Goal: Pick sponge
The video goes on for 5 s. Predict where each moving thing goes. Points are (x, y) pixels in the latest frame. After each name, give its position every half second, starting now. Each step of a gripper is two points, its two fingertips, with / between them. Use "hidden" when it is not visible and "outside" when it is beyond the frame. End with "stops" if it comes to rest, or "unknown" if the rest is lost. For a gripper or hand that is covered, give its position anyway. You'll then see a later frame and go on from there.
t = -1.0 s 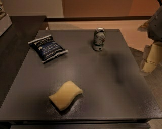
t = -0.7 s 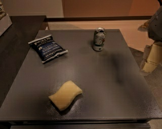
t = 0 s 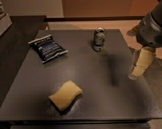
yellow sponge: (66, 95) (66, 95) (66, 95) (66, 95) (66, 95) (65, 95) (64, 95) (63, 90) (63, 84) (64, 72) (67, 58)
robot gripper: (133, 78)/(128, 34) (118, 86)/(113, 41) (103, 94)/(96, 50) (91, 99)/(86, 57) (84, 104)/(78, 62) (80, 104)/(75, 68) (75, 98)/(72, 79) (74, 90)/(72, 79) (74, 82)/(73, 74) (76, 71)/(74, 63) (79, 57)/(78, 49)

